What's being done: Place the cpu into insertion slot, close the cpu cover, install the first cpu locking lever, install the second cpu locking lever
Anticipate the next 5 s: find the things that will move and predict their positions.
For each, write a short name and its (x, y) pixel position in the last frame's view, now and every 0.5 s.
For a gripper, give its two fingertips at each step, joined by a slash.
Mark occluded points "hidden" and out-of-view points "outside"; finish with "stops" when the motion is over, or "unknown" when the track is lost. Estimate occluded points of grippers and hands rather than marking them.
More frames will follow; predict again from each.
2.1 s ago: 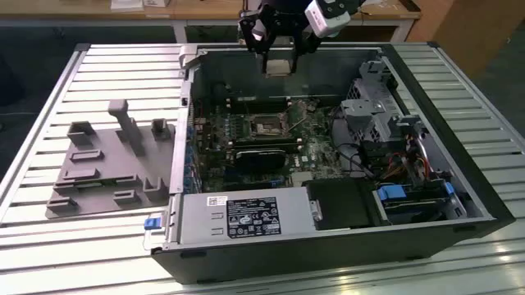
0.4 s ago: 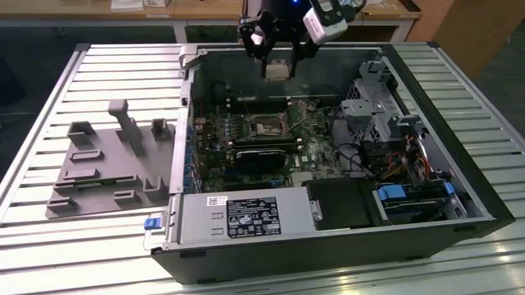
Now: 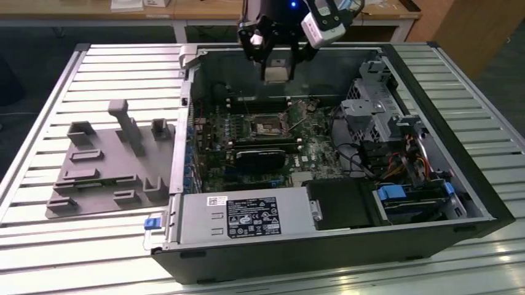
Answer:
silver CPU chip: (276, 75) (275, 78) (275, 82) (274, 85) (274, 88) (274, 90) stops
gripper: (287, 84)/(264, 84) (286, 87)/(264, 87) (286, 90)/(263, 91) (285, 93)/(263, 93) (285, 95)/(263, 96) (285, 97)/(263, 96) (285, 99)/(264, 97) (286, 100)/(265, 97) stops

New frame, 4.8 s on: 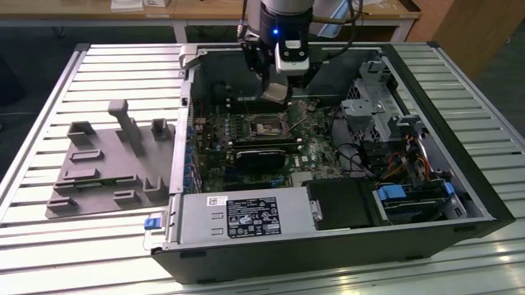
silver CPU chip: (276, 93) (276, 94) (276, 94) (276, 95) (276, 96) (276, 97) (277, 98) (277, 100) stops
gripper: (287, 103)/(267, 96) (287, 104)/(268, 96) (287, 106)/(269, 96) (287, 107)/(270, 96) (287, 108)/(271, 97) (287, 110)/(273, 97) (287, 111)/(274, 98) (286, 113)/(275, 99) (286, 115)/(276, 100) stops

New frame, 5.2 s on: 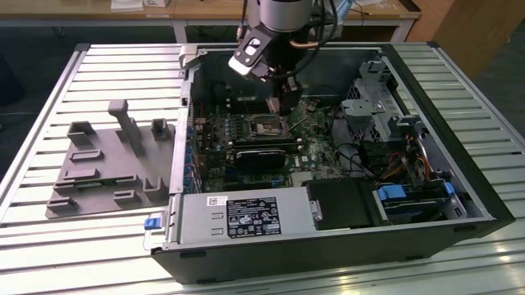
silver CPU chip: (278, 104) (276, 106) (272, 109) (269, 111) (269, 113) (270, 114) (270, 116) (270, 117) stops
gripper: (284, 120)/(278, 104) (282, 121)/(278, 106) (276, 124)/(272, 109) (272, 126)/(269, 111) (274, 127)/(270, 112) (273, 128)/(270, 113) (273, 130)/(269, 115) stops

